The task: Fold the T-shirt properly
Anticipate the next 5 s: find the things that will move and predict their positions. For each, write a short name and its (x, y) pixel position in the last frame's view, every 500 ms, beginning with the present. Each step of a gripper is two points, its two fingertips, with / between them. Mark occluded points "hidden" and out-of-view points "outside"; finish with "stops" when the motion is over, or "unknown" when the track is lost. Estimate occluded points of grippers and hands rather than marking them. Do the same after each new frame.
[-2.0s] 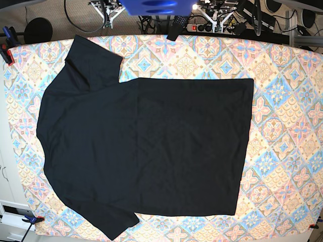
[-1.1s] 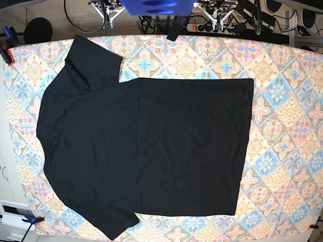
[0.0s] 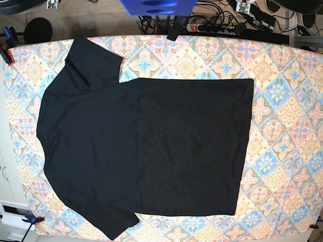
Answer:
robot's left gripper: (235, 9)/(235, 8) (235, 45)/(230, 44) (240, 83)/(234, 84) (247, 79)/(244, 83) (246, 79)/(243, 83) (242, 80)/(240, 84) (239, 88)/(238, 90) (236, 86)/(236, 87) stops
robot's right gripper: outside (41, 26)/(40, 26) (52, 39)/(52, 39) (59, 37)/(58, 37) (59, 37)/(58, 37) (59, 37)/(58, 37) (60, 36)/(59, 35) (71, 57)/(65, 54) (64, 71)/(57, 63) (72, 59)/(65, 52) (88, 71)/(80, 65)

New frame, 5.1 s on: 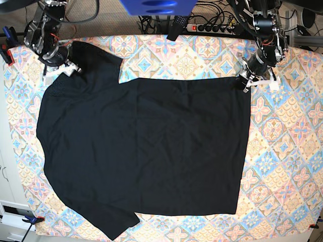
black T-shirt: (140, 142) (139, 129) (139, 118) (139, 107) (140, 125) (140, 127) stops
robot's left gripper: (235, 85)/(235, 85) (239, 77)/(238, 77) (243, 50)/(243, 50) (252, 58)/(252, 58) (254, 94)/(254, 94) (245, 112)/(244, 113) (242, 110)/(240, 114) (244, 88)/(239, 98) (240, 76)/(237, 86) (239, 94)/(237, 103) (238, 96)/(237, 96)
robot's right gripper: (88, 68)/(80, 62) (74, 55)/(74, 55) (67, 30)/(67, 29) (60, 29)/(60, 28) (57, 76)/(56, 76) (63, 94)/(63, 93) (60, 109)/(57, 104) (57, 82)/(53, 77) (59, 86)/(55, 81) (59, 84)/(55, 79) (64, 66)/(60, 56)

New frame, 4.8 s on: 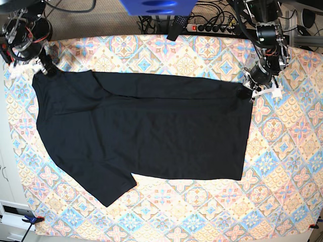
black T-shirt: (140, 129) (139, 126) (139, 123) (138, 111) (140, 98) (140, 96) stops
robot's left gripper: (238, 96)/(237, 96) (238, 95)/(237, 96) (237, 93)/(237, 94) (237, 67)/(237, 68) (244, 53)/(242, 58) (261, 53)/(256, 65) (267, 106)/(261, 119) (260, 131)/(252, 144) (243, 132)/(231, 143) (227, 131)/(226, 131) (232, 122)/(231, 123)
robot's right gripper: (60, 70)/(56, 63) (66, 77)/(63, 66) (66, 84)/(64, 77) (55, 59)/(54, 56) (59, 51)/(55, 43) (40, 55)/(35, 45) (37, 86)/(31, 76) (45, 108)/(37, 99) (45, 106)/(37, 97) (45, 110)/(37, 102) (63, 130)/(49, 130)

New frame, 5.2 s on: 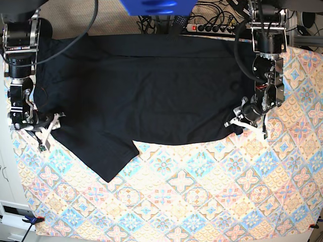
black T-shirt: (139, 94) (139, 93) (139, 93) (139, 92) (137, 87) (133, 76) (131, 69) stops
robot's left gripper: (233, 123)/(232, 123) (238, 121)/(237, 121) (242, 117)/(241, 117) (242, 117)/(241, 118) (241, 111)/(240, 111) (240, 94)/(239, 94) (243, 79)/(242, 79) (235, 79)/(234, 79) (236, 81)/(231, 81) (235, 82)/(230, 82) (237, 81)/(227, 82)
robot's right gripper: (59, 119)/(46, 123) (62, 125)/(50, 129) (58, 128)/(46, 129) (67, 124)/(66, 124) (55, 119)/(54, 119) (40, 99)/(39, 100) (36, 87)/(35, 87) (37, 73)/(31, 75) (21, 87)/(13, 89) (58, 118)/(48, 122) (68, 108)/(58, 111)

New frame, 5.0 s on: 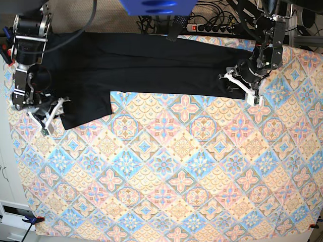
black T-shirt: (130, 68) (132, 68) (132, 68) (132, 67) (133, 67) (134, 66) (138, 64) (141, 64) stops
robot's left gripper: (237, 81)/(227, 82) (249, 82)/(231, 85) (248, 89)/(231, 93) (248, 89)/(231, 93) (248, 89)/(231, 94) (248, 89)/(231, 94) (248, 89)/(231, 94) (249, 86)/(233, 92) (251, 87)/(234, 92) (256, 86)/(239, 89) (262, 81)/(244, 82)
robot's right gripper: (68, 108)/(58, 111) (72, 109)/(63, 112) (69, 111)/(60, 113) (72, 109)/(62, 112) (76, 110)/(76, 111) (65, 100)/(64, 100) (62, 62)/(61, 63) (59, 52)/(56, 54) (48, 67)/(39, 72) (60, 65)/(51, 71) (63, 72)/(54, 77)

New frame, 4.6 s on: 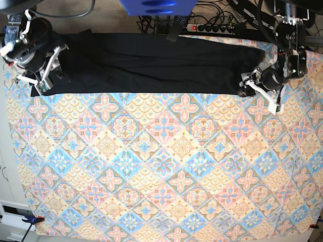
black T-shirt: (141, 64) (141, 64) (141, 64) (139, 64) (152, 69) (161, 71) (154, 70) (151, 70) stops
robot's left gripper: (256, 88)/(238, 89) (261, 79)/(244, 80) (260, 70)/(243, 71) (237, 68)/(222, 68) (255, 86)/(253, 86) (275, 97)/(273, 97) (217, 89)/(215, 89) (198, 80)/(196, 79) (221, 91)/(200, 88) (241, 89)/(221, 89) (240, 88)/(221, 88)
robot's right gripper: (61, 69)/(52, 75) (63, 72)/(54, 77) (63, 71)/(54, 77) (65, 71)/(56, 76) (65, 71)/(55, 76) (65, 71)/(56, 76) (59, 72)/(50, 77) (46, 75)/(36, 80) (45, 75)/(36, 79) (49, 56)/(39, 60) (63, 59)/(53, 62)

